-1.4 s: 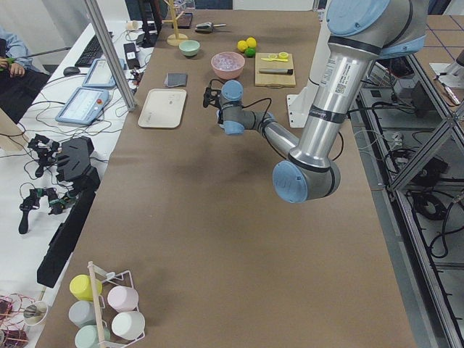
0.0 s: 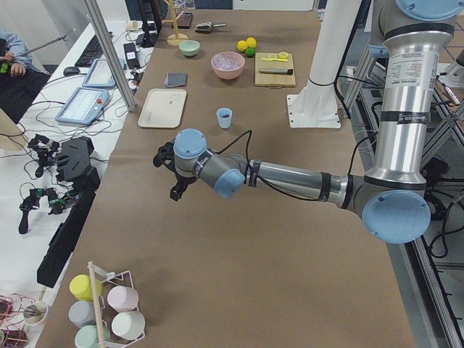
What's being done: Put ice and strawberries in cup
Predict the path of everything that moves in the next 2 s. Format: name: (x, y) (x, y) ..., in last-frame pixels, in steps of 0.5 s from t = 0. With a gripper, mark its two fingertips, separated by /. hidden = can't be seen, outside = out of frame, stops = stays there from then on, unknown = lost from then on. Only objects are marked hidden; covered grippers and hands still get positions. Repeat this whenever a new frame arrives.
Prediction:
robot's left gripper: (177, 200)/(192, 181) (184, 243)/(200, 220) (201, 267)/(212, 240) (203, 268)/(214, 242) (203, 269)/(215, 242)

